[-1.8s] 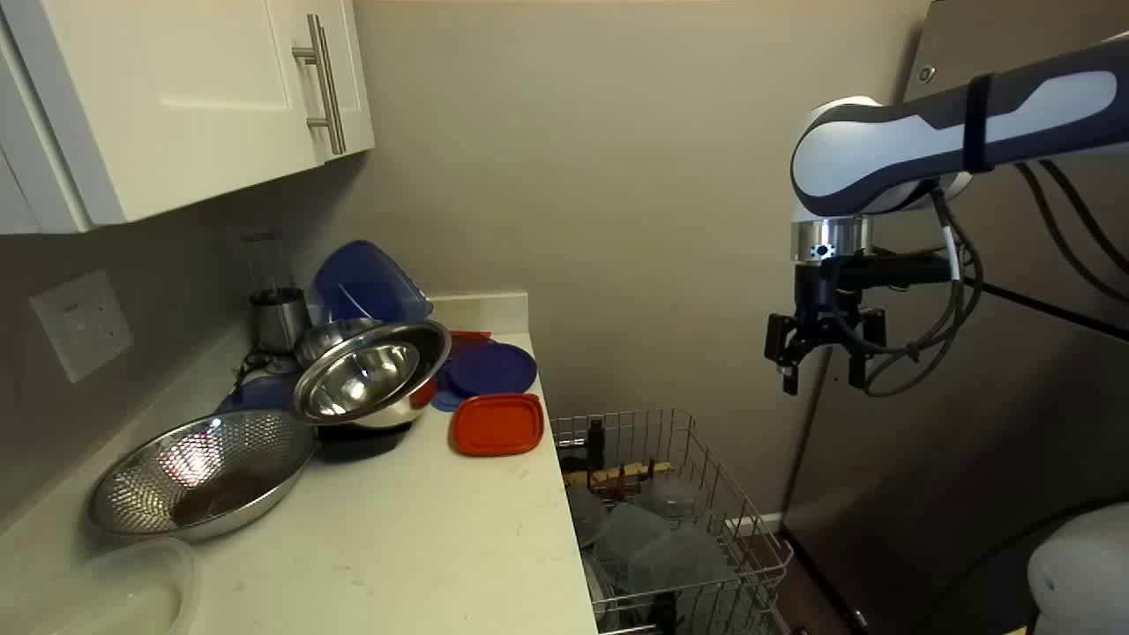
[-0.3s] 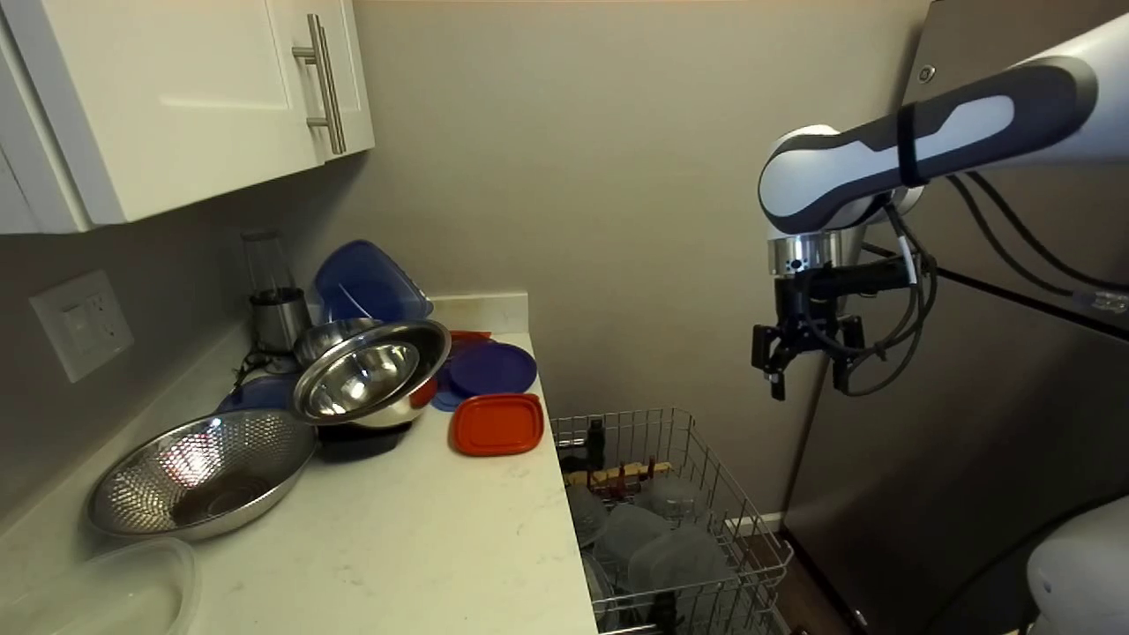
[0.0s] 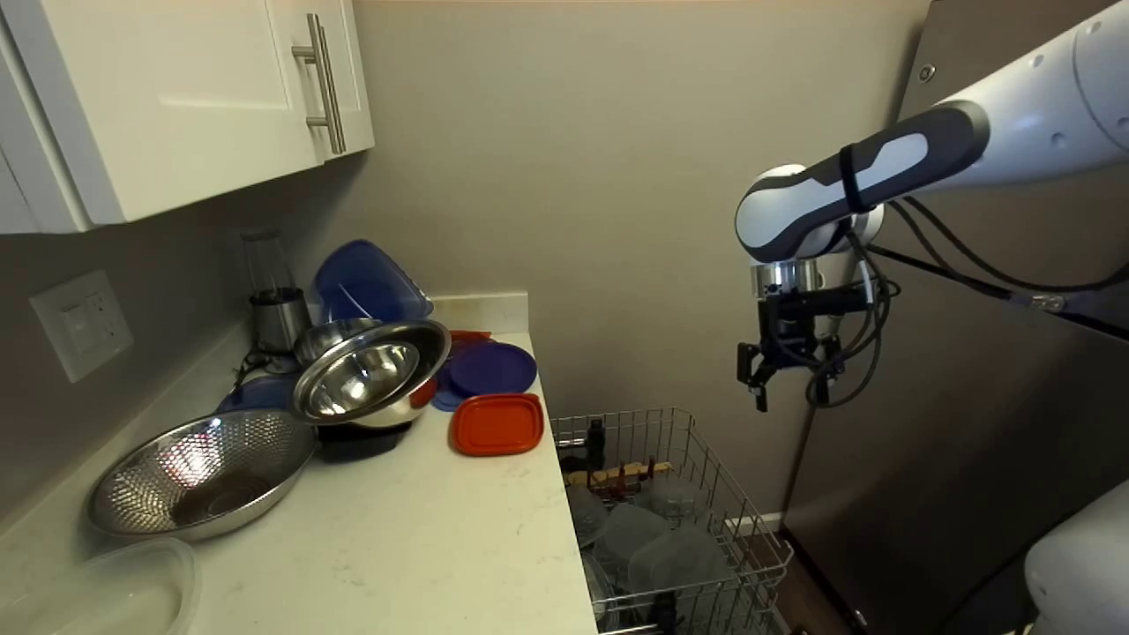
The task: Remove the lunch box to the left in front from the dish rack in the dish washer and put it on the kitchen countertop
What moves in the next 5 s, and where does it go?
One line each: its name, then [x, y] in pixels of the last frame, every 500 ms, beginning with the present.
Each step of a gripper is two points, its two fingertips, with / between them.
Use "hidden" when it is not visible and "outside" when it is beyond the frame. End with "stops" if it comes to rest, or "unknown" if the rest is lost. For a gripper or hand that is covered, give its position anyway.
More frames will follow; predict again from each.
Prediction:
gripper: [823, 403]/[767, 410] [801, 426]/[748, 431] [792, 434]/[740, 439] [792, 434]/[740, 439] [788, 441]/[737, 445] [764, 464]/[718, 469] [748, 472]/[705, 477] [741, 477]/[701, 483] [730, 477]/[691, 480] stops

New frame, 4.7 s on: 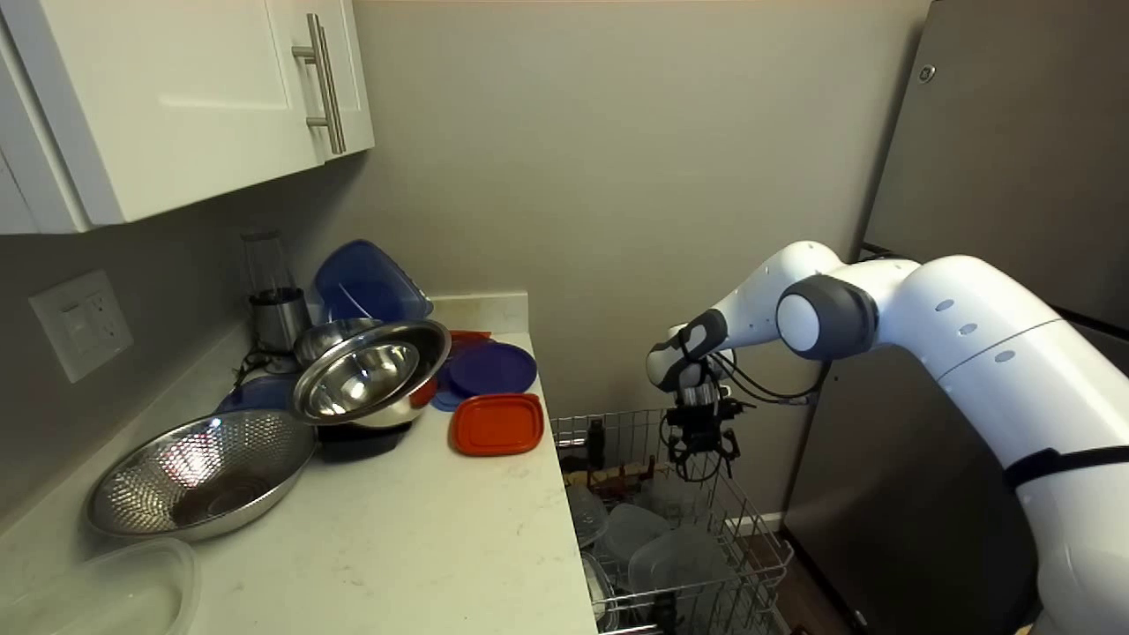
gripper: [729, 477]/[690, 480] [726, 477]/[687, 480] [698, 491]/[660, 484] [675, 502]/[636, 490] [652, 510]/[611, 499] [647, 513]/[606, 504] [644, 513]/[604, 504] [613, 525]/[576, 512] [608, 526]/[572, 509] [594, 540]/[559, 518] [585, 549]/[551, 524]

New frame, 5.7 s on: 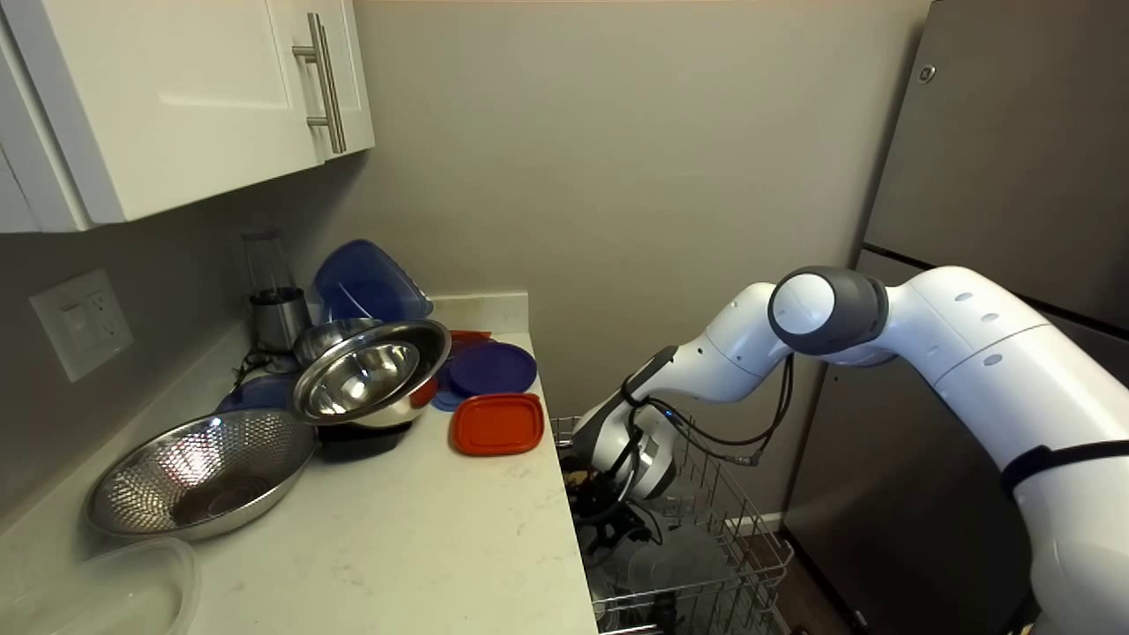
gripper: [588, 552]/[554, 526] [592, 541]/[559, 516] [594, 537]/[561, 514] [588, 519]/[560, 491] [593, 486]/[571, 456] [596, 497]/[576, 466] [596, 507]/[576, 474] [594, 525]/[571, 492] [593, 539]/[568, 506] [592, 520]/[569, 487] [585, 535]/[561, 502]

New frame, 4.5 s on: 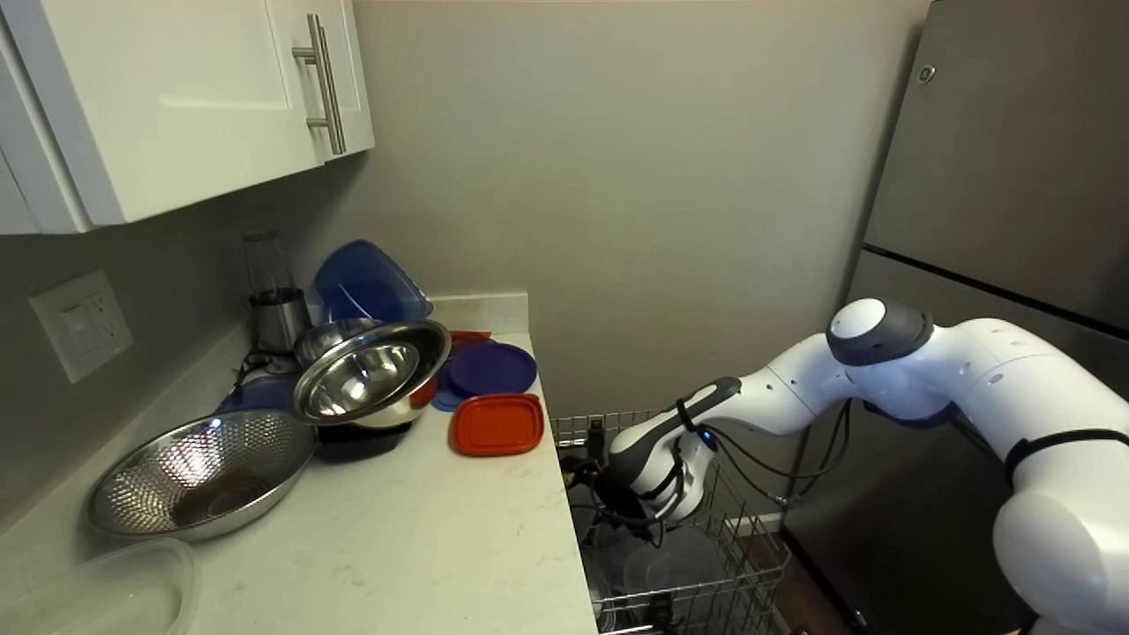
gripper: [593, 520]/[569, 487] [585, 534]/[561, 501] [583, 536]/[559, 503] [582, 528]/[559, 496] [575, 500]/[553, 468] [568, 496]/[547, 464] [563, 505]/[544, 476] [555, 505]/[546, 492] [553, 484]/[551, 482] [550, 457]/[548, 455] [557, 438]/[556, 436]

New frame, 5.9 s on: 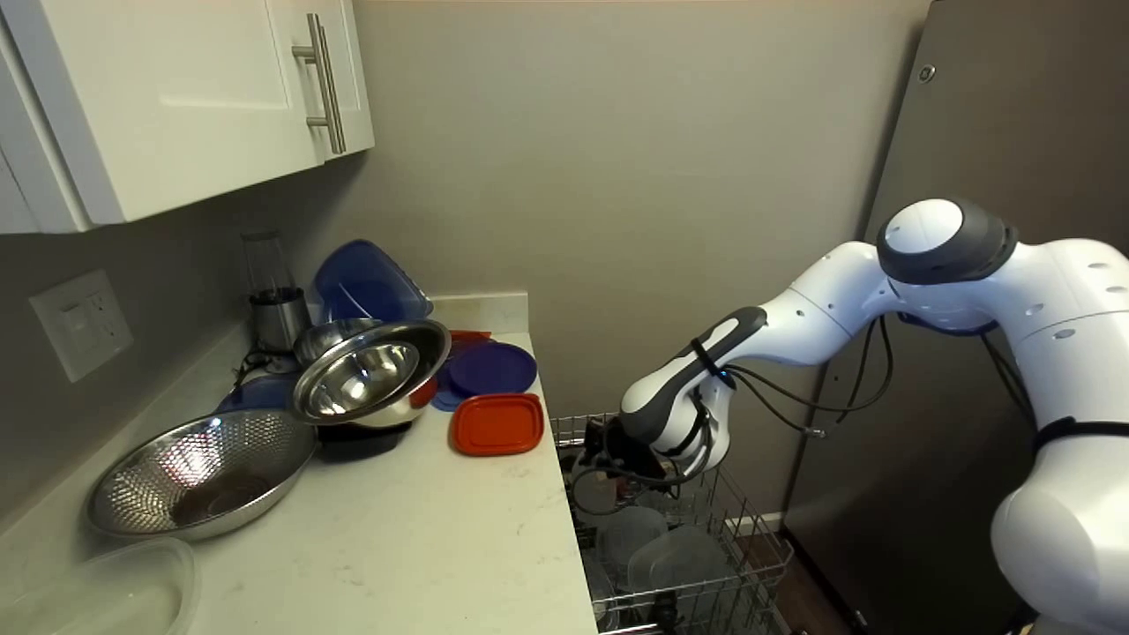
clear plastic lunch box: [582, 496] [605, 504] [637, 524] [676, 520] [698, 481] [689, 458] [680, 443] [678, 427] [670, 426] [656, 436] [646, 442]
gripper: [583, 465]/[581, 462] [594, 468]/[592, 466] [617, 482]/[614, 480] [656, 474]/[653, 473] [656, 458]/[653, 457] [643, 452]/[639, 453] [623, 445]/[620, 446] [626, 420]/[623, 421] [628, 403]/[625, 403] [623, 405]/[621, 405] [612, 404]/[611, 403]

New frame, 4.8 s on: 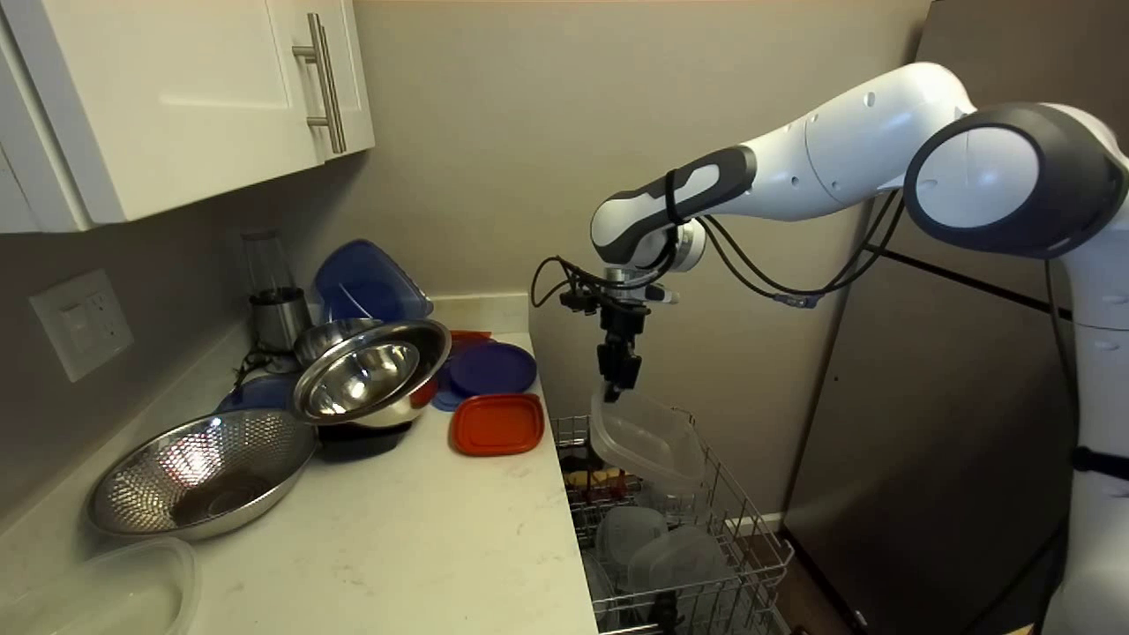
clear plastic lunch box: [647, 443] [643, 442] [640, 441] [603, 433] [561, 425] [519, 419] [490, 421] [477, 431] [489, 438] [500, 438] [501, 446]
gripper: [613, 403]/[611, 403] [612, 404]/[611, 403] [611, 404]/[610, 403] [569, 397]/[568, 397] [533, 393]/[532, 393] [495, 383]/[494, 383] [471, 378]/[470, 378] [452, 392]/[450, 391] [462, 398]/[460, 397] [467, 396]/[464, 395] [461, 416]/[459, 416]

